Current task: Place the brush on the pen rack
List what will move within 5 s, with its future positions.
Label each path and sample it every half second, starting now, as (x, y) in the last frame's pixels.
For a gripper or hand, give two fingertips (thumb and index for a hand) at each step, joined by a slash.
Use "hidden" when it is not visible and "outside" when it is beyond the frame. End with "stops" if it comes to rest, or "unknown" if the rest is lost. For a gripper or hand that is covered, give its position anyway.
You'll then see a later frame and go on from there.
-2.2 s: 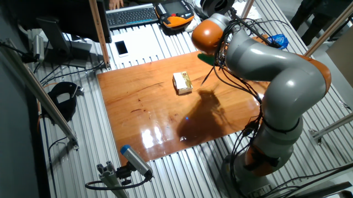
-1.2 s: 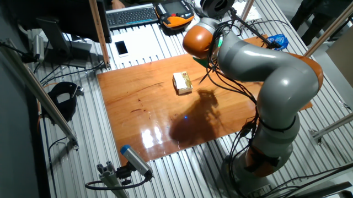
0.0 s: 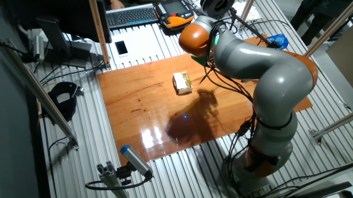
thin dark calligraphy brush: (211, 69) (212, 68) (213, 62) (217, 58) (221, 55) (225, 53) (228, 52) (231, 52) stops
gripper: (217, 60)/(218, 61) (218, 59)/(219, 60) (221, 53)/(222, 54) (224, 49)/(225, 50) (228, 45)/(229, 45) (231, 42)/(232, 43) (234, 41)/(235, 41) (236, 40)/(237, 41) stops

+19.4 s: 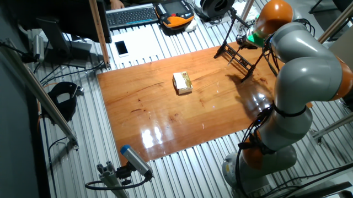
gripper: (239, 47)/(240, 47) (239, 46)/(241, 47) (240, 47)/(241, 47) (240, 47)/(241, 47) (239, 47)/(241, 48) (236, 45)/(243, 49) (236, 46)/(241, 49) (234, 50)/(236, 51) (234, 51)/(234, 51) stops

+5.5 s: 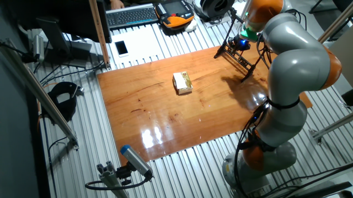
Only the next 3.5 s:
human hand: (124, 6)/(120, 8) (124, 6)/(119, 8) (122, 6)/(118, 9) (122, 7)/(117, 9) (122, 7)/(118, 9) (126, 4)/(122, 6) (132, 4)/(130, 7) (136, 7)/(136, 13)

